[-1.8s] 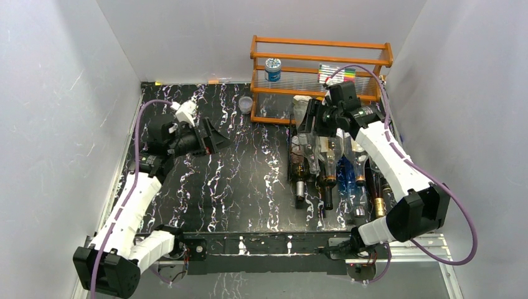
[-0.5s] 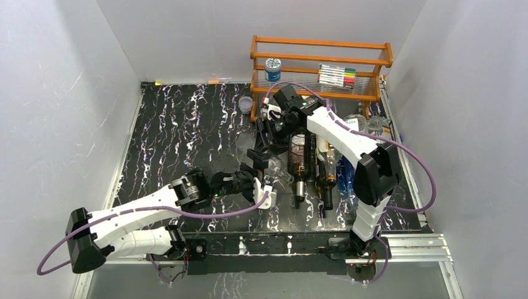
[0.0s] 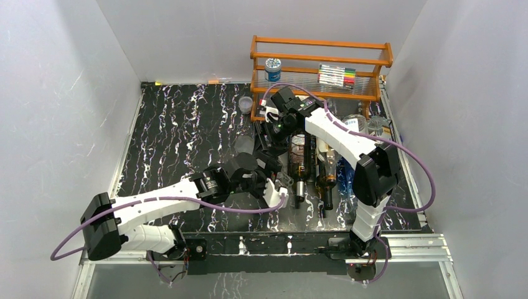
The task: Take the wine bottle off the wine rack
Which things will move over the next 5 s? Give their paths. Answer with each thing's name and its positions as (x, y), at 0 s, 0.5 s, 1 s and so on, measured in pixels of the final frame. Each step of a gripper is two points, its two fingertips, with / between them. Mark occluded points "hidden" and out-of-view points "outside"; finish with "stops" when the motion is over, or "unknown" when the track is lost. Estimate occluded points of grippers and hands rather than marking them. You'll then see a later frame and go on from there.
slim clear glass bottle: (260, 159) (258, 161) (253, 165) (240, 155) (226, 141) (224, 112) (226, 101) (224, 98) stops
robot's left gripper: (277, 159)/(271, 181) (276, 159)/(271, 173) (269, 165)/(267, 179) (258, 161)/(262, 176) (227, 120)/(240, 128) (217, 92)/(230, 93) (220, 88)/(232, 89) (215, 88)/(233, 89) (205, 88)/(228, 87) (203, 109)/(226, 108) (219, 139)/(237, 138)
robot's right gripper: (252, 159)/(265, 160) (252, 161)/(264, 161) (251, 162)/(268, 162) (282, 112)/(299, 116) (302, 120)/(323, 118) (313, 126)/(336, 123) (316, 131)/(340, 128) (316, 134)/(340, 131) (315, 141)/(339, 139) (321, 160)/(345, 164) (318, 172)/(340, 178)

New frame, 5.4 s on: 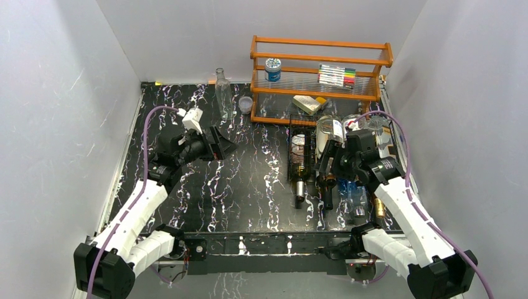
round clear bottle with emblem label: (329, 144) (329, 144) (329, 144) (330, 144) (329, 142) (289, 150) (263, 158) (261, 163) (259, 166) (254, 168) (245, 166)
robot's left gripper: (222, 146)/(239, 145) (224, 148)/(239, 147) (225, 148)/(239, 147) (225, 149)/(240, 147) (226, 148)/(240, 146) (226, 147)/(241, 147) (232, 151)/(246, 162) (255, 164)/(261, 190) (267, 164)/(271, 191) (269, 159)/(274, 184) (265, 155)/(269, 165)
robot's right gripper: (315, 167)/(333, 173) (315, 168)/(328, 174) (316, 169)/(325, 174) (317, 169)/(325, 174) (317, 167)/(326, 171) (307, 155)/(316, 158) (279, 163)/(288, 165) (265, 181)/(274, 183) (265, 179)/(274, 181) (255, 172)/(267, 175) (255, 158)/(271, 160)

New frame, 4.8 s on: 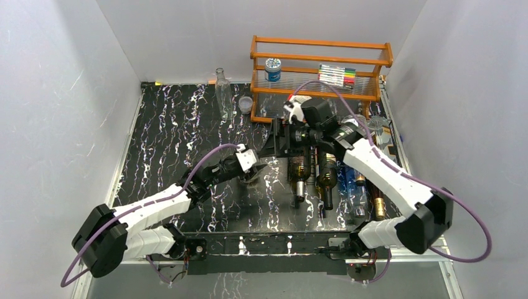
round clear bottle with emblem label: (250, 169) (235, 160) (213, 134) (199, 110) (202, 103) stops
robot's left gripper: (263, 155)/(267, 164) (239, 137)/(247, 142) (200, 109)/(208, 110) (190, 85)/(198, 85) (196, 79)/(203, 79) (183, 86)/(206, 84) (191, 102)/(213, 101) (221, 116)/(242, 125) (225, 118)/(246, 128) stops
robot's right gripper: (260, 154)/(277, 155) (301, 151)/(324, 153) (316, 141)/(342, 141) (319, 143)/(344, 142) (317, 148)/(343, 147) (314, 149)/(340, 148) (328, 155)/(355, 159) (345, 159)/(371, 170) (344, 162)/(363, 171) (341, 162)/(358, 170) (341, 164)/(354, 170)

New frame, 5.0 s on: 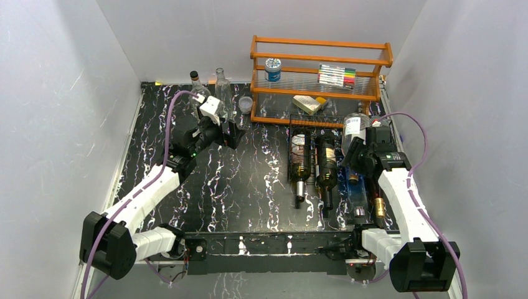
round clear bottle with white label: (355, 140) (352, 136) (349, 133) (348, 137) (342, 137) (331, 133) (316, 129) (286, 139) (266, 169) (264, 180) (259, 186)
blue glass bottle: (355, 178) (351, 171) stops
robot's left gripper: (226, 120)/(246, 130) (226, 120)/(247, 131) (227, 121)/(247, 132) (227, 122)/(247, 132) (228, 123)/(248, 133) (237, 130)/(255, 143) (256, 146)/(269, 166) (240, 142)/(257, 161) (244, 157)/(259, 176) (276, 168)/(280, 194) (285, 173)/(287, 196)
robot's right gripper: (341, 163)/(355, 169) (338, 158)/(350, 164) (335, 152)/(345, 158) (334, 157)/(344, 163) (330, 158)/(340, 164) (324, 153)/(333, 158) (314, 142)/(324, 146) (281, 154)/(291, 154) (273, 174)/(283, 174) (276, 190)/(286, 190) (270, 190)/(283, 190)

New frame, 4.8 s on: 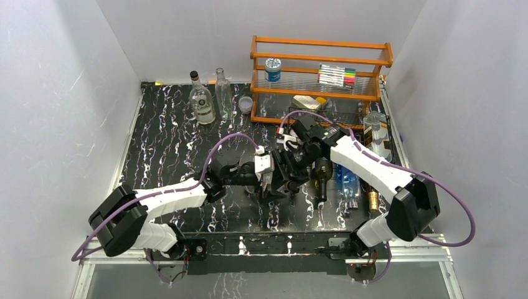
round clear bottle with white label: (262, 182) (256, 192) (238, 174) (209, 152) (178, 126) (179, 109) stops
square clear bottle with gold label: (377, 141) (377, 141) (377, 141) (377, 141) (377, 141) (377, 141) (377, 141) (377, 141) (377, 141) (368, 138) (359, 135)
black wire wine rack: (335, 145) (335, 145) (335, 145) (335, 145) (335, 145) (335, 145) (335, 145) (335, 145) (335, 145) (327, 142) (320, 140)
dark wine bottle with silver neck: (298, 153) (298, 153) (298, 153) (298, 153) (298, 153) (298, 153) (298, 153) (298, 153) (298, 153) (290, 146) (282, 140)
dark wine bottle with black neck: (323, 161) (323, 161) (323, 161) (323, 161) (323, 161) (323, 161) (323, 161) (323, 161) (323, 161) (314, 157) (306, 153)
blue glass bottle: (348, 168) (348, 168) (348, 168) (348, 168) (348, 168) (348, 168) (348, 168) (348, 168) (348, 168) (338, 165) (329, 162)
wine bottle with gold foil neck: (370, 170) (370, 170) (370, 170) (370, 170) (370, 170) (370, 170) (370, 170) (370, 170) (370, 170) (361, 169) (353, 167)
robot's left gripper: (285, 173)/(287, 197) (276, 171)/(279, 180) (248, 157)/(255, 162) (183, 123)/(192, 123) (157, 99)/(165, 97) (167, 86)/(174, 84) (160, 90)/(182, 84) (158, 104)/(181, 96) (187, 107)/(212, 108) (191, 109)/(215, 111) (194, 109)/(218, 112)
robot's right gripper: (270, 190)/(284, 190) (260, 174)/(276, 173) (287, 136)/(308, 132) (297, 141)/(320, 136) (293, 150)/(315, 146) (289, 156)/(311, 153) (287, 155)/(309, 154) (277, 151)/(298, 150) (267, 145)/(286, 145) (255, 131)/(274, 134) (258, 129)/(278, 128)

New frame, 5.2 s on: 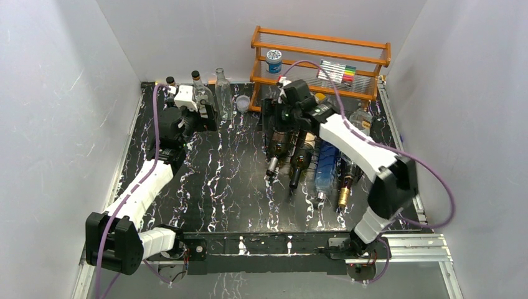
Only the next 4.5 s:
square clear bottle with gold label: (357, 135) (357, 135) (357, 135) (356, 135) (354, 138) (353, 140) (348, 139) (320, 134) (292, 140) (269, 156)
robot's left gripper: (194, 109)/(218, 112) (197, 109)/(221, 113) (198, 110)/(222, 113) (198, 110)/(222, 113) (199, 110)/(223, 114) (219, 117)/(240, 126) (243, 123)/(260, 139) (267, 139)/(277, 164) (282, 148)/(284, 179) (284, 156)/(282, 184)
robot's right gripper: (257, 129)/(278, 129) (324, 146)/(351, 151) (344, 159)/(366, 170) (338, 164)/(352, 172) (342, 163)/(351, 168) (341, 168)/(350, 172) (336, 166)/(344, 169) (315, 160)/(322, 162) (298, 164)/(303, 165) (283, 184)/(288, 183)

